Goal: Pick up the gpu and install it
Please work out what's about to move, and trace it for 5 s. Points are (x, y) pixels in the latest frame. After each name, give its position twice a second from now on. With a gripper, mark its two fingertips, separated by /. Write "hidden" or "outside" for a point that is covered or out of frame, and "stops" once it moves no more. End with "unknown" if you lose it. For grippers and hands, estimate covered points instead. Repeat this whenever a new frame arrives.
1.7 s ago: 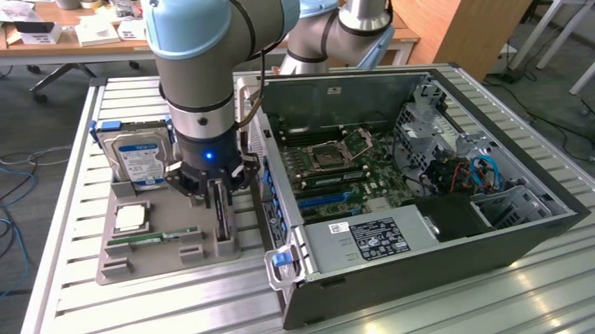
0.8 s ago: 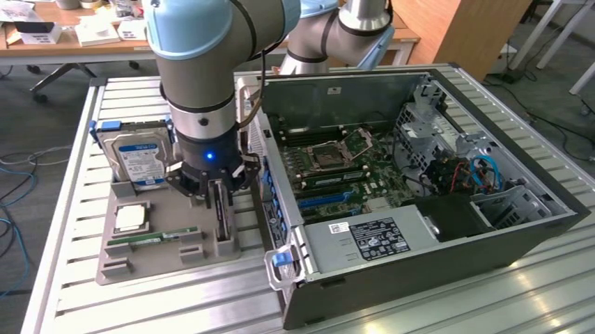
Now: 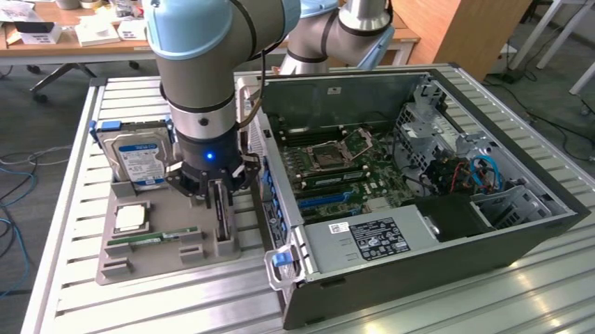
graphics card: (221, 207) (221, 207) (221, 207) (221, 207) (221, 207) (221, 204) (219, 199) (218, 192) (217, 183) (216, 172) (214, 161)
gripper: (231, 199)/(212, 202) (228, 200)/(215, 201) (227, 200)/(217, 201) (227, 200)/(217, 201) (227, 200)/(217, 201) (226, 197)/(216, 198) (226, 191)/(215, 193) (225, 185)/(214, 186) (224, 177)/(213, 178) (223, 167)/(212, 169) (222, 157)/(210, 158)

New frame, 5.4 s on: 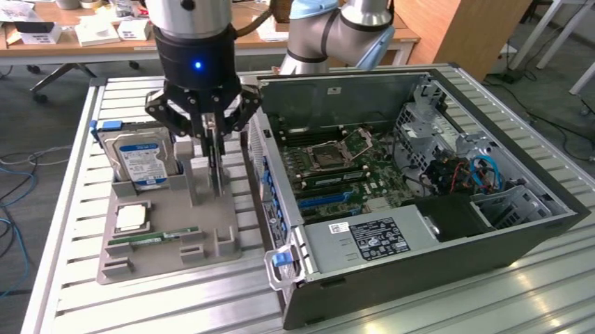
graphics card: (213, 154) (212, 139) (210, 125) (208, 112) (212, 112) (216, 111) (221, 111) (231, 110) (244, 109) (258, 108) (272, 107)
gripper: (221, 148)/(209, 149) (219, 136)/(207, 137) (218, 123)/(205, 124) (217, 112)/(203, 113) (217, 111)/(203, 112) (218, 111)/(205, 112) (225, 110)/(212, 112) (234, 110)/(221, 111) (245, 109)/(232, 110) (258, 107)/(245, 108) (274, 106)/(261, 107)

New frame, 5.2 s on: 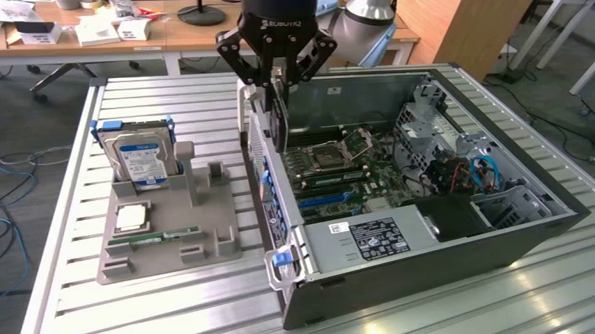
graphics card: (278, 107) (294, 105) (310, 103) (326, 102) (340, 100) (353, 98) (363, 97) (372, 96) (380, 95) (387, 94) (393, 93)
gripper: (280, 105)/(268, 106) (295, 104)/(284, 105) (311, 103)/(299, 103) (325, 101)/(314, 102) (340, 100)/(329, 101) (354, 99)/(343, 100) (364, 98)/(354, 99) (375, 97)/(364, 98) (384, 96)/(374, 97) (392, 95)/(382, 96) (400, 95)/(390, 95)

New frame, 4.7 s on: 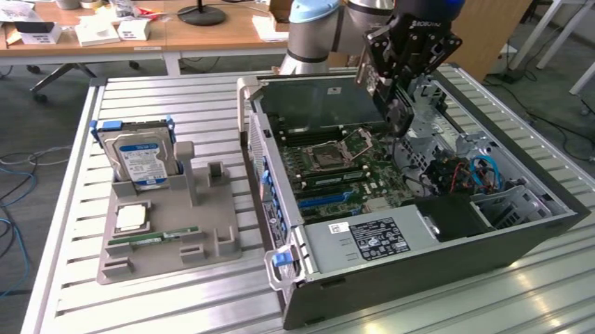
graphics card: (390, 94) (396, 93) (401, 93) (405, 92) (409, 92) (413, 91) stops
gripper: (395, 95)/(385, 96) (403, 94)/(393, 95) (409, 94)/(399, 95) (415, 93)/(405, 94) (423, 93)/(413, 93) (426, 92)/(417, 93) (426, 92)/(417, 93) (426, 92)/(417, 93) (425, 95)/(416, 96) stops

